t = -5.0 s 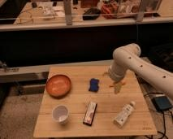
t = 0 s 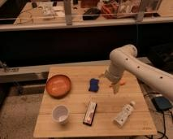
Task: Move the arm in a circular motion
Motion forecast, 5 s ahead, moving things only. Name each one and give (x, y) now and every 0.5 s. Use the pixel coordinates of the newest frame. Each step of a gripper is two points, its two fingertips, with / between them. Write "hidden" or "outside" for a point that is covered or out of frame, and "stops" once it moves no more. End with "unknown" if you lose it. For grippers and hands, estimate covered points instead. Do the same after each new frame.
robot's right gripper: (114, 94)/(100, 80) (113, 94)/(99, 81) (113, 94)/(98, 80) (114, 92)/(99, 79) (117, 92)/(101, 79) (118, 92)/(102, 79) (116, 93)/(100, 81) (117, 93)/(100, 81) (116, 93)/(99, 81) (117, 92)/(99, 81) (122, 96)/(106, 83)

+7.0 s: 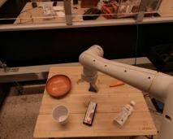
robot's right gripper: (97, 92)/(79, 86) (112, 92)/(95, 83) (125, 99)/(108, 88) (121, 107)/(103, 96) (103, 109)/(83, 100) (89, 100)/(70, 94) (95, 96)/(77, 89) (113, 98)/(96, 89) (129, 107)/(110, 96) (126, 115)/(105, 104) (106, 118)/(85, 111)

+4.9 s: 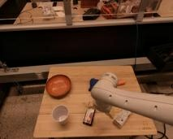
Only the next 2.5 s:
robot's right gripper: (111, 118)/(90, 110) (94, 113)/(72, 108) (95, 102)/(76, 96) (112, 98)/(95, 90) (123, 101)/(106, 91) (120, 116)/(101, 104)

